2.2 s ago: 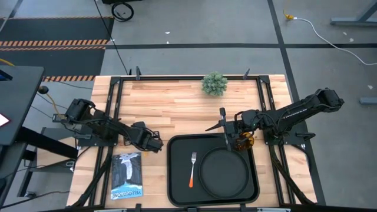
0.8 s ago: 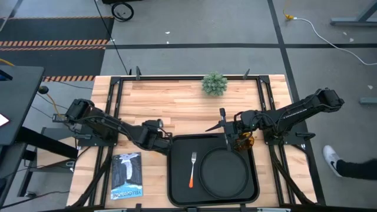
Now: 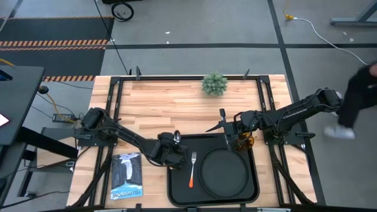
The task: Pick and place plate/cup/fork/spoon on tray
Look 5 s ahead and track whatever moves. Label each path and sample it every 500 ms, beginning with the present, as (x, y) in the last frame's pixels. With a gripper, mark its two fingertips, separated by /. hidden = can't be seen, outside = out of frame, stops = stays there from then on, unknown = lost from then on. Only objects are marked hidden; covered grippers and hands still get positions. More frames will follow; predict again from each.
spoon with orange handle: (174, 151) (184, 160) (185, 168) (180, 168) stops
robot's left gripper: (175, 147)/(177, 147) (184, 157)/(186, 157) (185, 166)/(187, 166) (180, 167)/(182, 167) (180, 166)/(183, 166) (178, 165)/(182, 165) (190, 154)/(192, 157) (195, 118)/(195, 121) (185, 109)/(185, 109) (183, 123)/(183, 123) (175, 123)/(175, 123)
robot's right gripper: (207, 135)/(206, 132) (207, 137)/(206, 134) (207, 137)/(206, 134) (207, 137)/(206, 134) (207, 137)/(206, 134) (207, 137)/(206, 134) (208, 135)/(207, 132) (217, 114)/(217, 111) (229, 112)/(229, 109) (230, 119)/(229, 116) (235, 117)/(235, 115)

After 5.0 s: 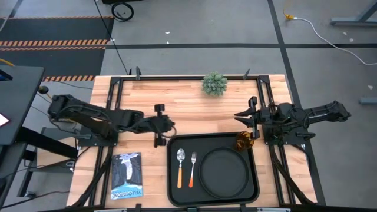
robot's left gripper: (175, 123)/(175, 123) (164, 120)/(164, 120) (153, 121)/(153, 121) (147, 124)/(147, 124) (144, 129)/(144, 129) stops
robot's right gripper: (235, 117)/(235, 115) (241, 116)/(241, 114) (240, 109)/(240, 109) (239, 104)/(239, 103) stops

